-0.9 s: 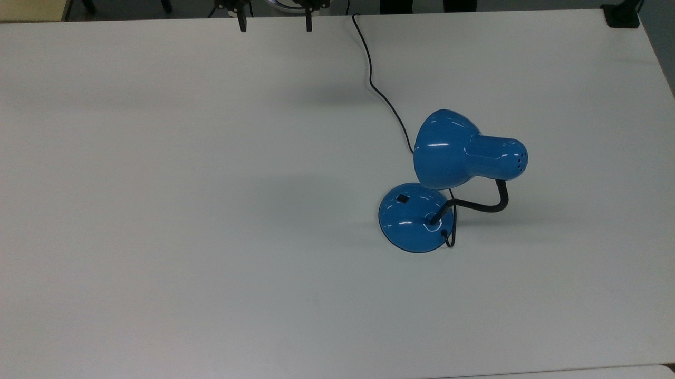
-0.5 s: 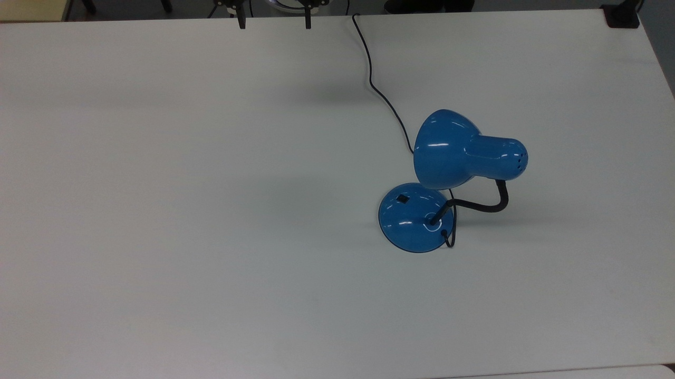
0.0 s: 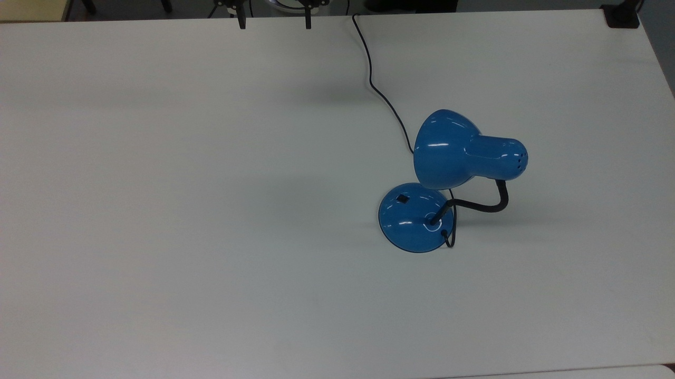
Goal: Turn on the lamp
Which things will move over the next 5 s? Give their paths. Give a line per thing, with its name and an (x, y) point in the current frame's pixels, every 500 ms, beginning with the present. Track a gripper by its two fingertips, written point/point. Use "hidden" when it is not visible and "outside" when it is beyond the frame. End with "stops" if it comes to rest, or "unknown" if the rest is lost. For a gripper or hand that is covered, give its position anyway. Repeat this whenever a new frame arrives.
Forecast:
gripper: (246, 27)/(305, 26) (243, 28)/(302, 25) (235, 37)/(289, 22) (269, 67)/(288, 59) (312, 108)/(312, 108) (343, 153)/(344, 153) (373, 176)/(373, 176) (403, 189)/(404, 189) (408, 197)/(408, 197) (410, 200)/(410, 200) (411, 203)/(411, 203)

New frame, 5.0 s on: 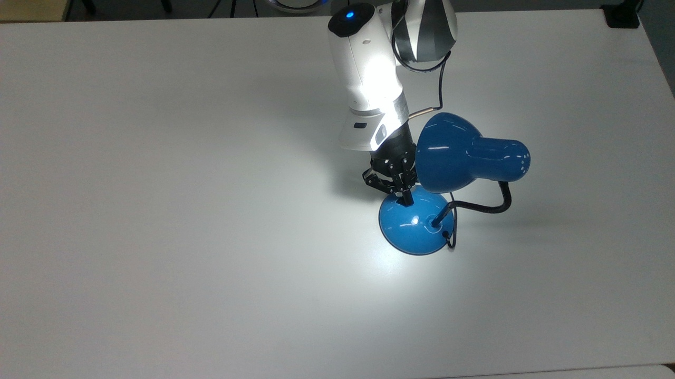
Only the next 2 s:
gripper: (411, 203)/(411, 203) (404, 184)/(404, 184) (317, 132)/(318, 132) (222, 72)/(255, 69) (181, 38)/(241, 39)

